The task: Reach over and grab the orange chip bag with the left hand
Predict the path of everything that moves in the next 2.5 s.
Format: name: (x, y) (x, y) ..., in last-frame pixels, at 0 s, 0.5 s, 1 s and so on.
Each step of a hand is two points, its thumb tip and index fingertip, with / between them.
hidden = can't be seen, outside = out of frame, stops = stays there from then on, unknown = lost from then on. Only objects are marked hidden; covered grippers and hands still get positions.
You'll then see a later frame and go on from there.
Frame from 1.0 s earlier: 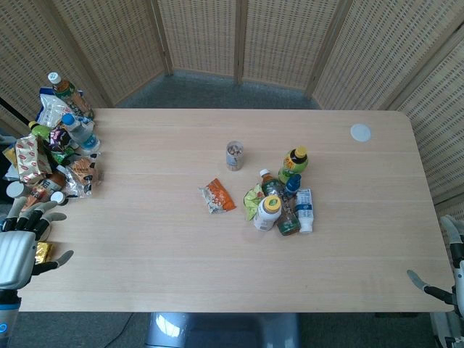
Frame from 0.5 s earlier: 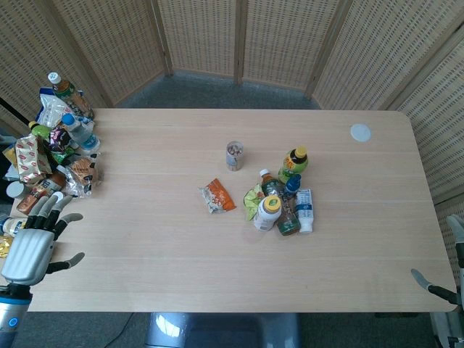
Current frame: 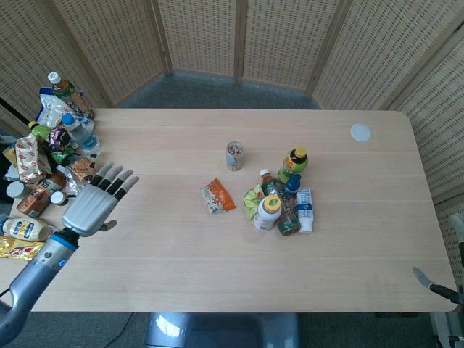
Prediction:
orange chip bag: (218, 196) (218, 196) (218, 196) (218, 196) (211, 200) (205, 191)
left robot hand: (116, 222)/(138, 178) (162, 207)/(189, 177) (205, 207)/(224, 186) (219, 210)/(231, 188) (215, 207)/(223, 197) (211, 196)/(220, 186)
right robot hand: (414, 269)/(452, 216) (420, 268)/(463, 216) (426, 266)/(463, 215) (435, 264)/(463, 214) (436, 265)/(463, 215) (431, 266)/(463, 215)

